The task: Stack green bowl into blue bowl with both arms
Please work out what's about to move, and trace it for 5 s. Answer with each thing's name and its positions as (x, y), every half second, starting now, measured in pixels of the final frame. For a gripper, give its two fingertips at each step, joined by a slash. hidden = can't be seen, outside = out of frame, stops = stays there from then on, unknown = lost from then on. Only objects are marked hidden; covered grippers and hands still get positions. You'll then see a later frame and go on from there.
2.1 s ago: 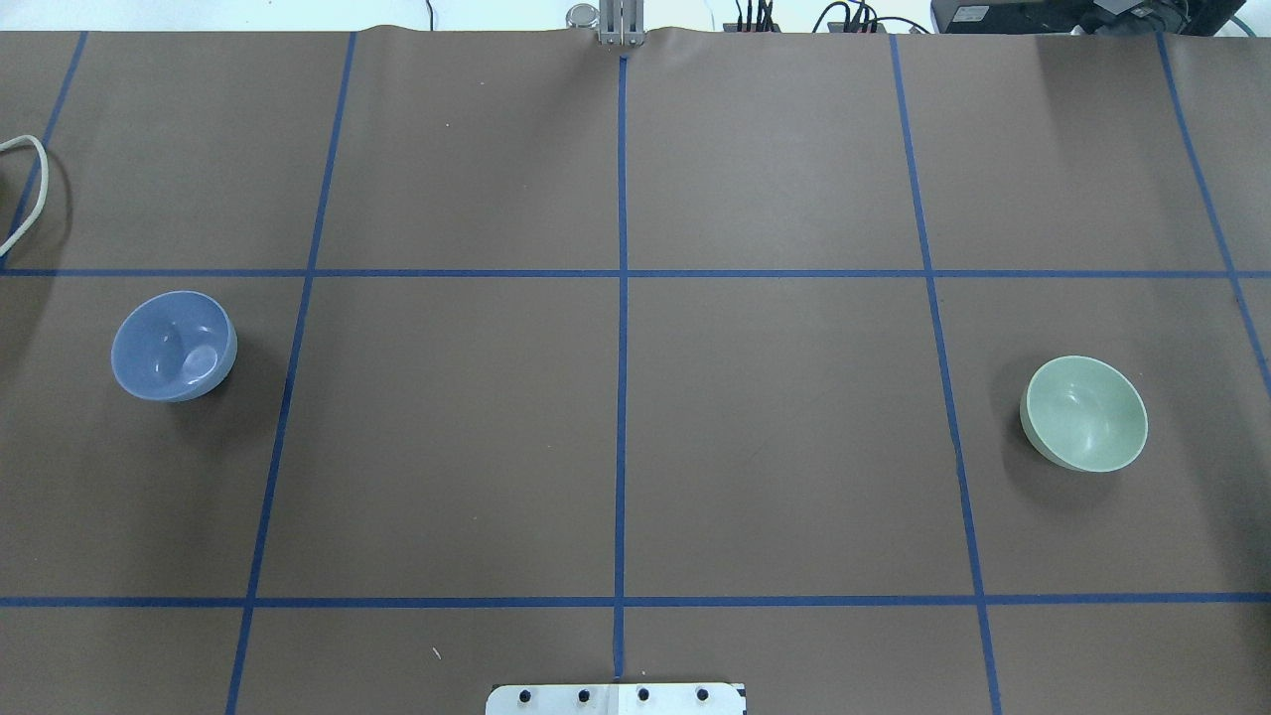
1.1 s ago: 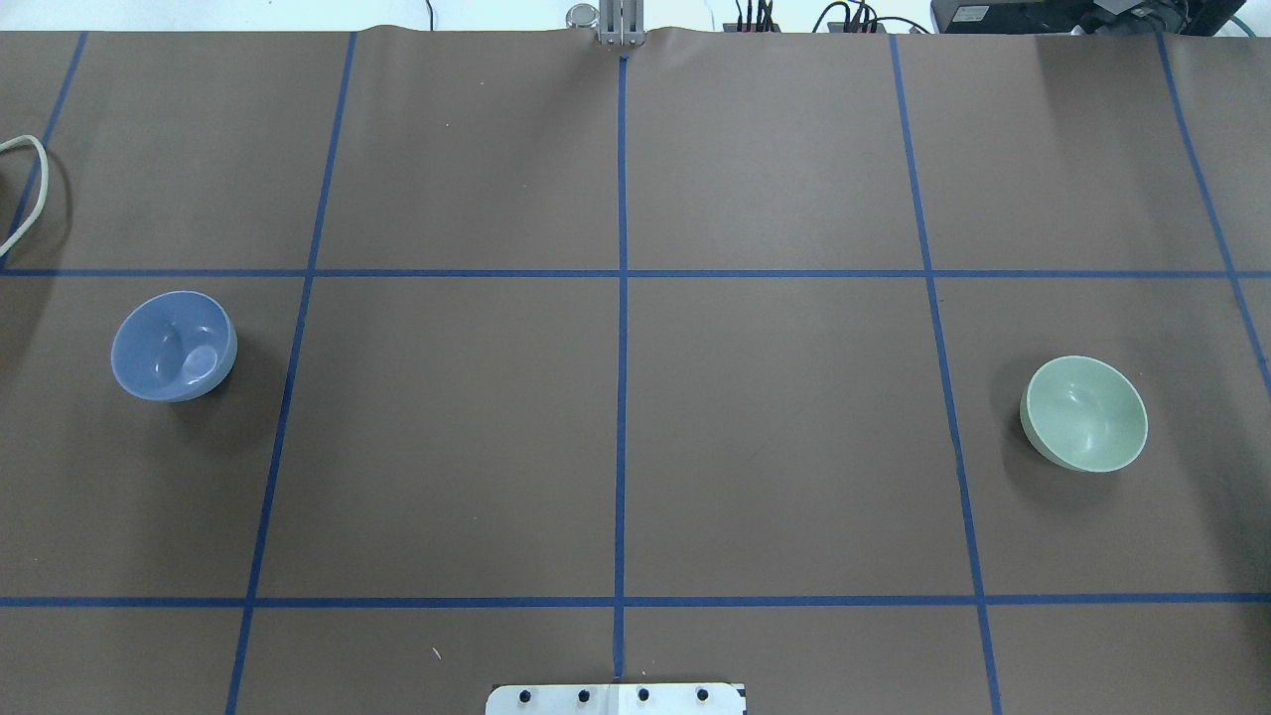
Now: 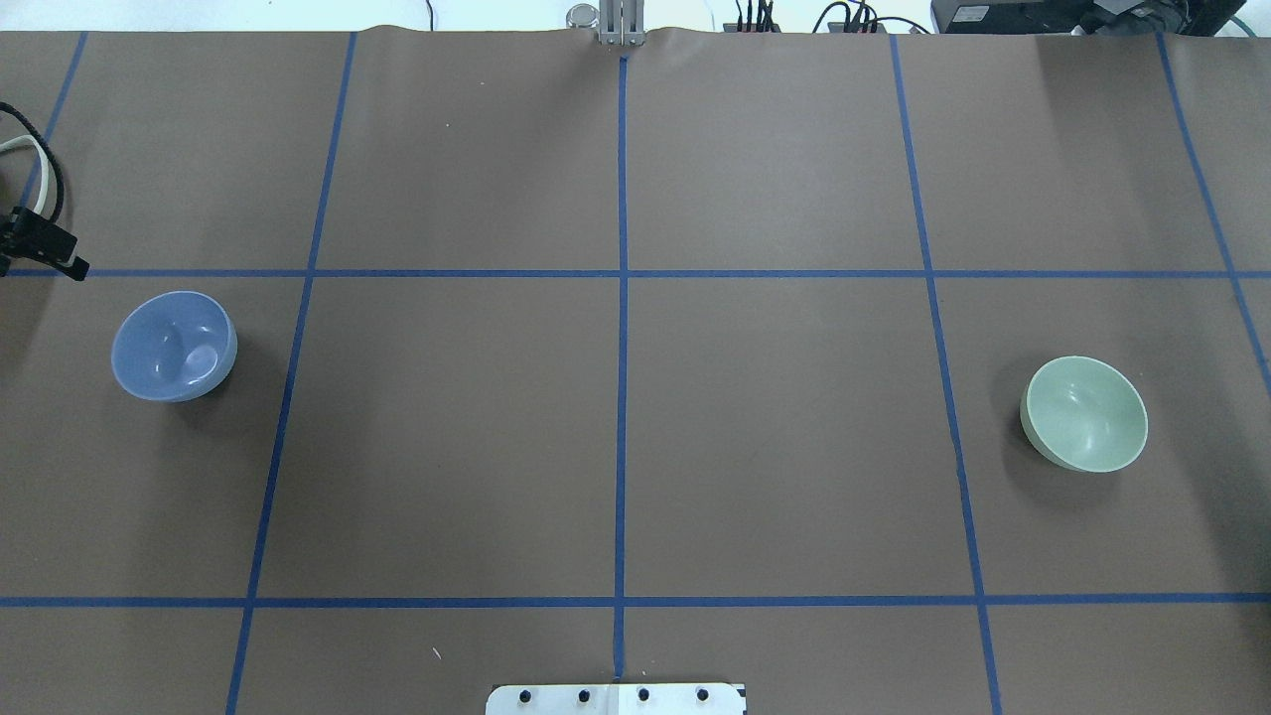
blue bowl: (175, 346) (175, 346) (175, 346) (175, 346) (175, 346) (175, 346) (173, 353) (238, 321) (307, 287) (421, 270) (544, 293)
robot's left gripper: (4, 267)/(77, 271) (51, 305)/(120, 307) (69, 323)/(135, 322) (81, 340)/(134, 339) (93, 350)/(140, 350) (110, 356)/(137, 356) (124, 356)/(127, 356) (142, 350)/(146, 349) (207, 316)/(211, 315) (371, 293)/(375, 292) (488, 312)/(492, 310)
robot's right gripper: outside outside outside outside outside outside outside outside outside outside (1260, 277)/outside

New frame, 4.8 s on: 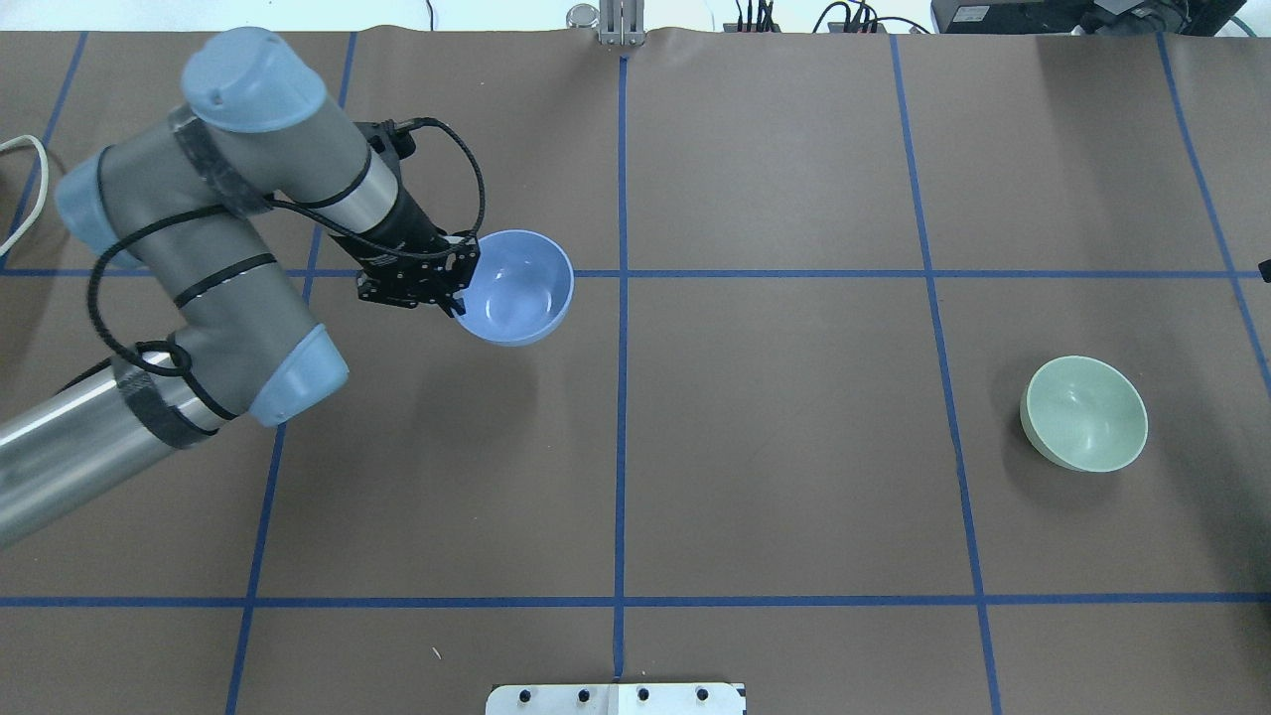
blue bowl: (512, 286) (604, 308) (630, 323) (630, 333) stops
robot's left gripper: (450, 307)/(453, 306) (546, 325)/(550, 324) (575, 341)/(579, 339) (570, 344)/(585, 339) (541, 329)/(595, 312) (463, 240)/(515, 224) (366, 178)/(418, 164) (341, 168)/(392, 155) stops
robot's right gripper: (1269, 273)/outside (1247, 284)/outside (1223, 295)/outside (1198, 302)/(1256, 284) (1175, 315)/(1230, 296) (1139, 347)/(1187, 327) (1144, 379)/(1186, 358) (1136, 387)/(1165, 373) (1122, 395)/(1152, 380) (1113, 404)/(1139, 390) (1112, 401)/(1123, 395)

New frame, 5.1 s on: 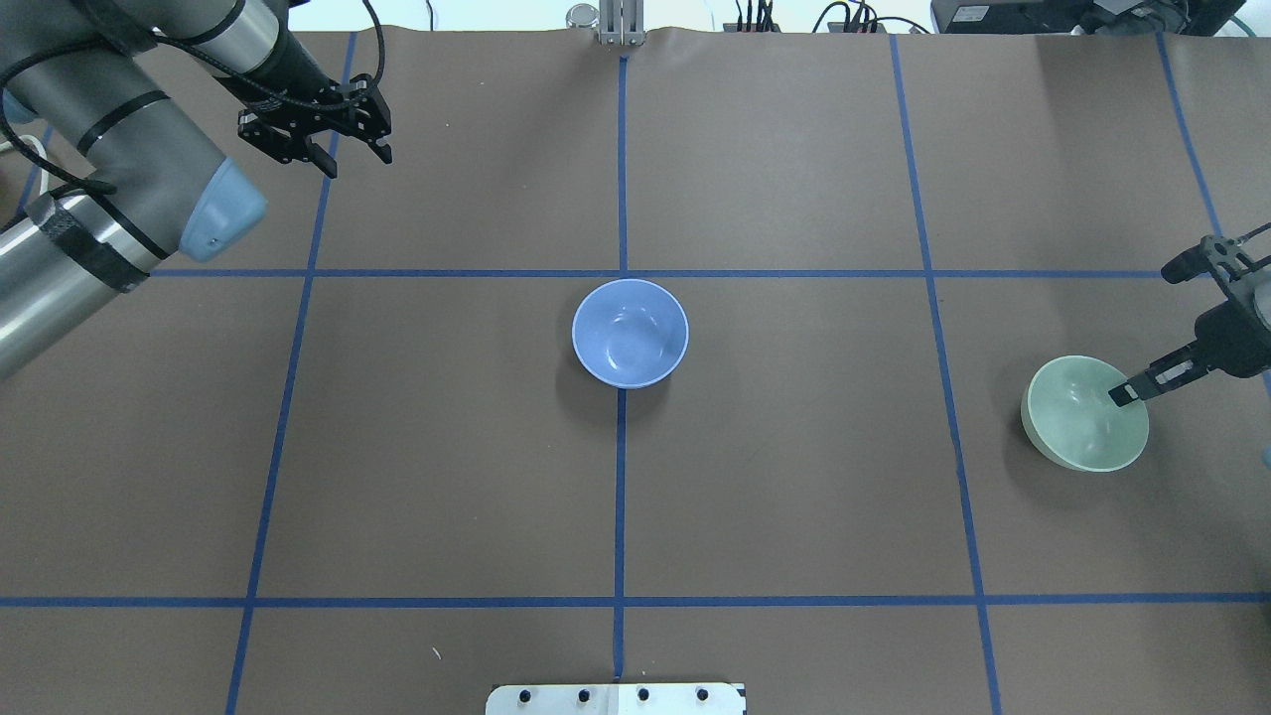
green bowl: (1084, 413) (1065, 392) (1030, 357) (960, 291) (809, 264) (689, 293) (643, 314) (631, 321) stops
robot's left gripper: (336, 170)/(386, 157) (335, 171)/(385, 157) (333, 170)/(381, 157) (318, 163)/(365, 150) (246, 148)/(299, 139) (158, 147)/(224, 145) (104, 156)/(173, 160) (97, 161)/(166, 165) stops
robot's right gripper: (1112, 399)/(1121, 394) (1100, 384)/(1103, 383) (1062, 349)/(1065, 348) (993, 285)/(995, 285) (859, 255)/(862, 255) (745, 292)/(749, 292) (694, 319)/(698, 318) (684, 322)/(688, 321) stops

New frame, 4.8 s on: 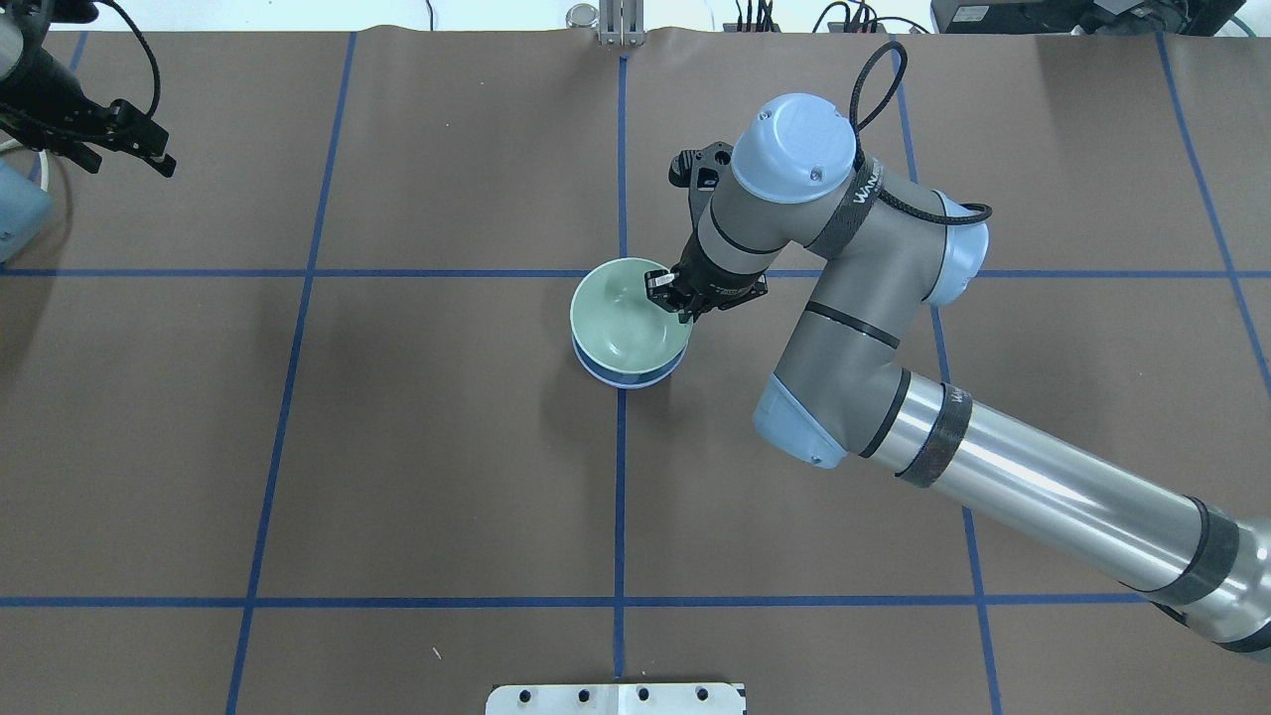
robot's left gripper: (98, 165)/(167, 169) (98, 166)/(167, 170) (99, 167)/(168, 171) (98, 167)/(167, 171) (98, 167)/(167, 171) (98, 168)/(168, 172) (99, 167)/(168, 172) (99, 167)/(168, 172) (99, 167)/(168, 172) (97, 167)/(167, 171) (58, 145)/(128, 153)
robot's right gripper: (684, 316)/(688, 316) (682, 314)/(686, 314) (682, 314)/(686, 314) (681, 317)/(685, 316) (680, 318)/(683, 318) (680, 319)/(684, 319) (678, 319)/(688, 319) (665, 320)/(703, 317) (651, 312)/(712, 308) (649, 284)/(718, 280) (717, 247)/(782, 246)

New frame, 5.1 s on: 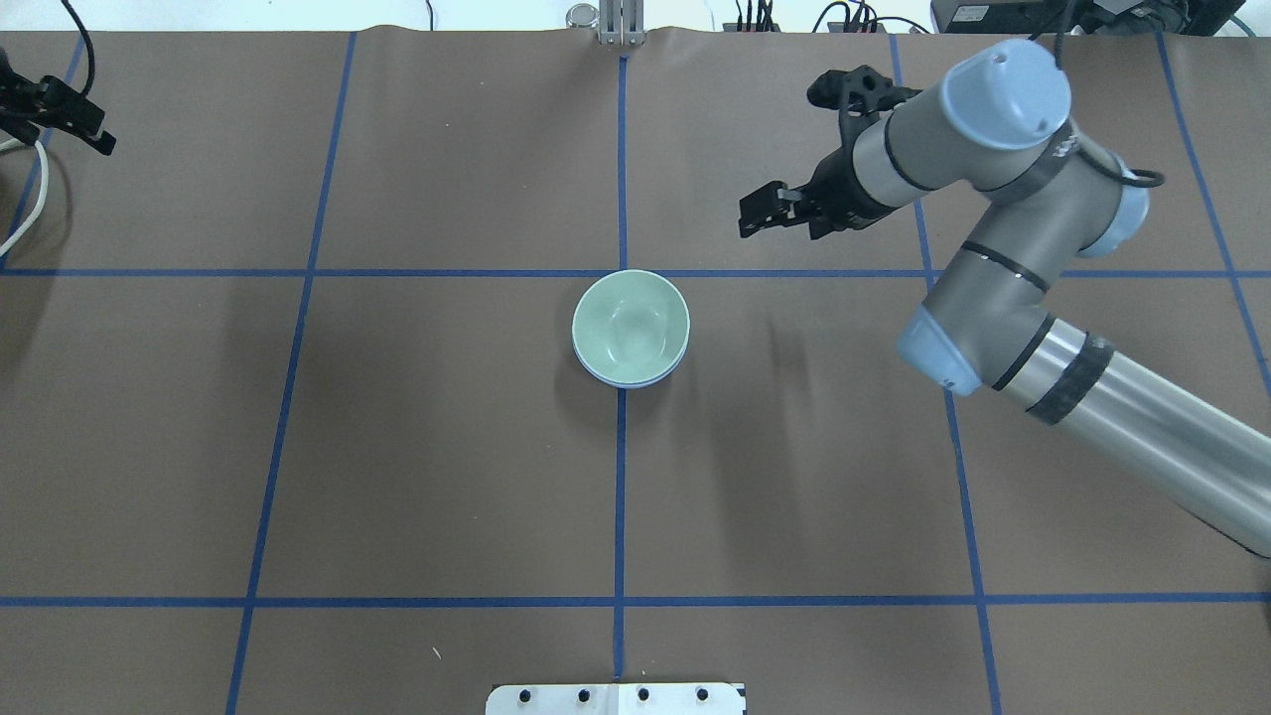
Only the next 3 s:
robot's left gripper: (37, 140)/(108, 149) outside outside outside outside stops
robot's right gripper: (743, 232)/(807, 233) (896, 199)/(961, 208) (1058, 226)/(1137, 223) (1253, 273)/outside outside outside outside

